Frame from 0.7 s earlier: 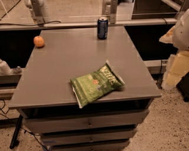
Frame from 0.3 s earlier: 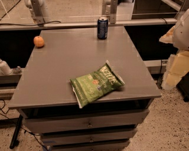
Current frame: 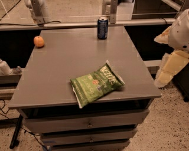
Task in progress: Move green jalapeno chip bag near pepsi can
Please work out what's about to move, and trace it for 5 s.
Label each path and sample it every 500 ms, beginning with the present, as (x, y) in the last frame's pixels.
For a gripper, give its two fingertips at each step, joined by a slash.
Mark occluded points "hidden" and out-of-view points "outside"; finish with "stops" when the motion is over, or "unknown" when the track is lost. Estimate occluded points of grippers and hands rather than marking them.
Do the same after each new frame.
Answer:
green jalapeno chip bag: (96, 84) (96, 84) (96, 84) (96, 85) (95, 85) (103, 78) (113, 66) (120, 55) (122, 47) (124, 39) (125, 35)
robot gripper: (158, 85)/(155, 40) (130, 81)/(133, 44) (112, 83)/(119, 51) (103, 86)/(111, 61) (104, 88)/(109, 73) (112, 77)/(114, 72) (121, 62)/(123, 58) (127, 52)/(128, 48) (129, 45)/(130, 41) (131, 37)/(131, 34) (131, 32)/(131, 29)

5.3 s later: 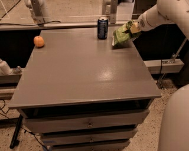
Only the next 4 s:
green jalapeno chip bag: (126, 34) (125, 33) (120, 35) (115, 36) (112, 37) stops
blue pepsi can: (102, 28) (102, 28) (102, 28) (100, 28) (98, 27) (97, 27) (96, 27) stops
robot gripper: (131, 31)/(131, 28) (130, 31)/(130, 28) (126, 33)/(126, 30) (121, 36)/(121, 32) (118, 39)/(117, 32) (116, 38)/(118, 31) (115, 37)/(118, 30) (119, 35)/(125, 29) (135, 32)/(141, 25)

